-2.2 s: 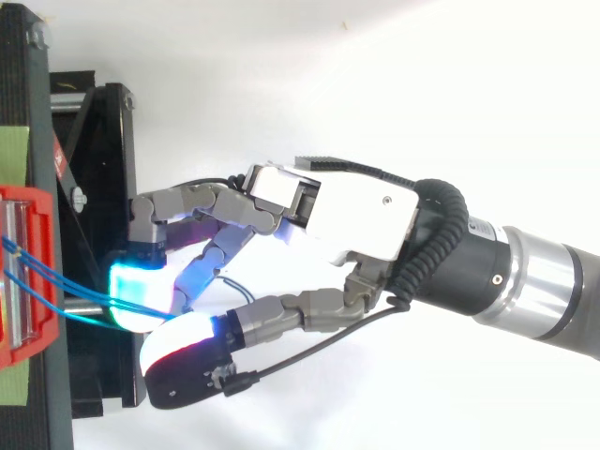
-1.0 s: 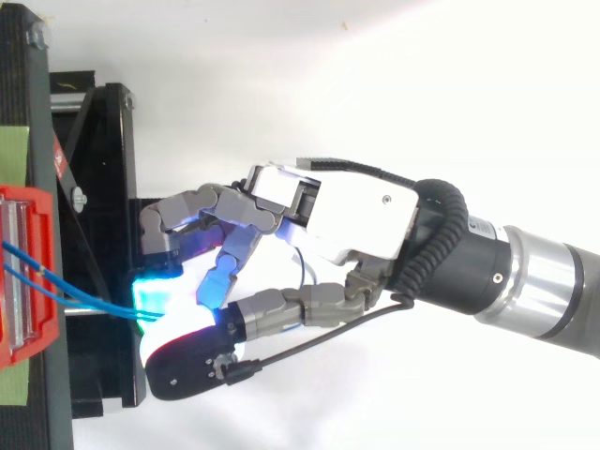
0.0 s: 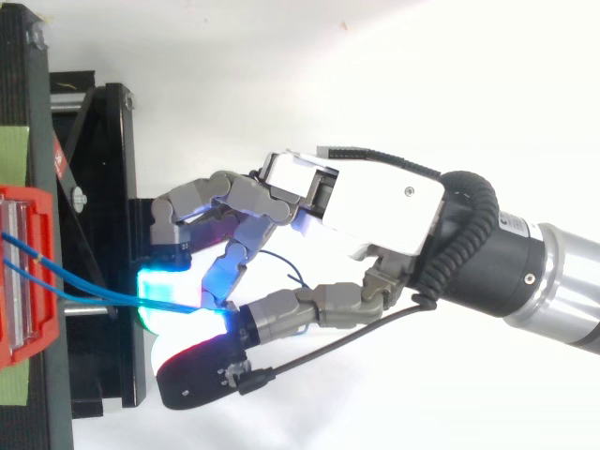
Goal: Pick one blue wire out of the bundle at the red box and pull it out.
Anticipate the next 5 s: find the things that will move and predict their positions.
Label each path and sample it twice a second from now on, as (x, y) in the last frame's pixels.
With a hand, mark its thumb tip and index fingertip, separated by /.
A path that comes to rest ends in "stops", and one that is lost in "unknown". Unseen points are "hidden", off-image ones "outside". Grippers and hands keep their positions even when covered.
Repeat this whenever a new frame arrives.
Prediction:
blue wire: (159, 305) (155, 290) (164, 279) (159, 275) (159, 274) (158, 269) (155, 242) (155, 230) (155, 224) (156, 227) (157, 229)
blue wire: (157, 307) (151, 293) (150, 303) (150, 279) (152, 278) (152, 275) (152, 246) (152, 232) (152, 227) (153, 231) (154, 234)
robot hand: (158, 360)/(166, 329) (158, 318)/(175, 319) (184, 330)/(190, 313) (177, 333)/(181, 317) (187, 338)/(189, 320) (176, 308)/(189, 312) (164, 247)/(184, 270) (168, 223)/(190, 245) (170, 215)/(187, 239) (165, 228)/(181, 243) (160, 240)/(175, 247)

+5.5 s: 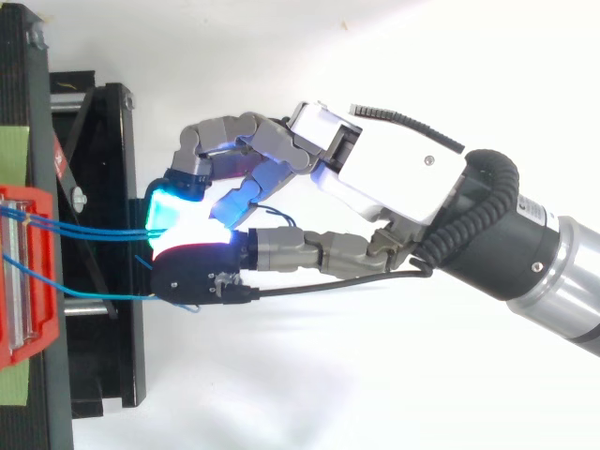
blue wire: (157, 232) (158, 232) (159, 232) (161, 230) (166, 233) (165, 244) (161, 251) (159, 264) stops
blue wire: (156, 238) (157, 237) (157, 235) (159, 235) (163, 238) (162, 247) (159, 254) (157, 267) (155, 273) stops
robot hand: (156, 253)/(169, 251) (152, 249)/(166, 251) (148, 245)/(164, 251) (150, 246)/(166, 247) (146, 251)/(162, 246) (145, 269)/(157, 255) (148, 278)/(157, 264) (151, 299)/(157, 277) (155, 313)/(157, 280) (156, 323)/(161, 282) (154, 310)/(157, 278)

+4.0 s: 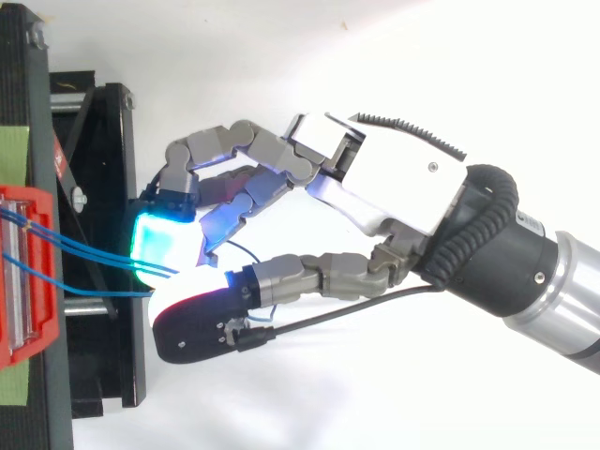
robot hand: (155, 313)/(157, 280) (156, 323)/(161, 282) (154, 310)/(157, 278) (163, 307)/(168, 277) (165, 308)/(174, 280) (164, 294)/(176, 281) (163, 282)/(177, 281) (165, 285)/(172, 277) (167, 293)/(169, 274) (168, 294)/(165, 274) (168, 290)/(162, 271)

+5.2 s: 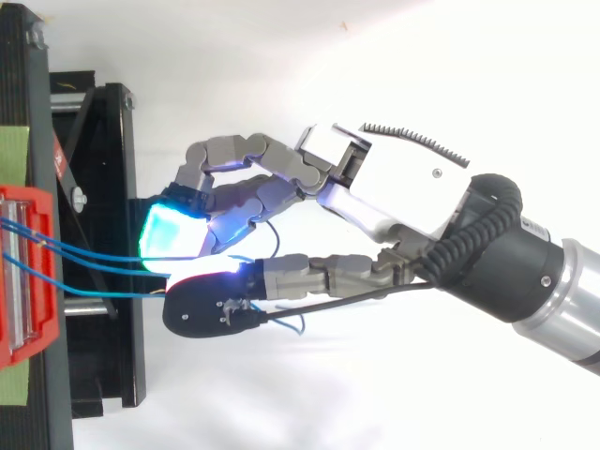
blue wire: (159, 275) (157, 279) (157, 284) (157, 285) (157, 287) (157, 290) (157, 271) (159, 263) stops
robot hand: (169, 288)/(161, 269) (170, 300)/(156, 269) (166, 284)/(161, 272) (167, 284)/(164, 274) (168, 283)/(168, 274) (169, 286)/(171, 276) (174, 292)/(167, 273) (177, 290)/(171, 271) stops

